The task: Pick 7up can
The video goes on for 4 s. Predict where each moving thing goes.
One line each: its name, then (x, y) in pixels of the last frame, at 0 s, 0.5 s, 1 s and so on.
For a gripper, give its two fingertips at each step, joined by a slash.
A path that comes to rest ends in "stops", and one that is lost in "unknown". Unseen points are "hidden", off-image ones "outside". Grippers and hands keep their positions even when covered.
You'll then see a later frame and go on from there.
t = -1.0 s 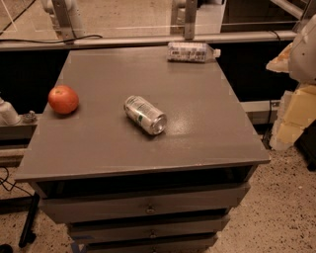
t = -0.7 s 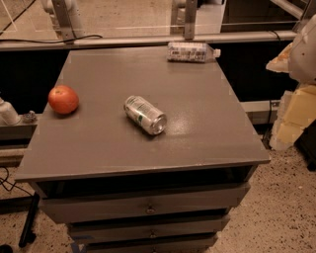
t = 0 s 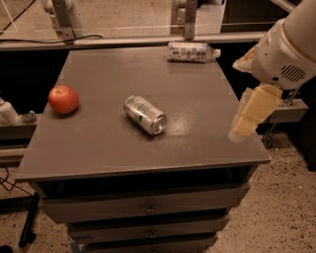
silver 7up can: (145, 115) (145, 115) (145, 115) (145, 115) (145, 115) (145, 115) (150, 110) (157, 102) (163, 93)
robot gripper: (236, 140)/(236, 127) (189, 138)/(191, 124) (172, 138)/(176, 124) (160, 139)/(166, 122) (142, 140)/(153, 119) (134, 136)/(150, 114) (138, 127)/(154, 108) (147, 117)/(159, 101) (157, 106)/(165, 94)

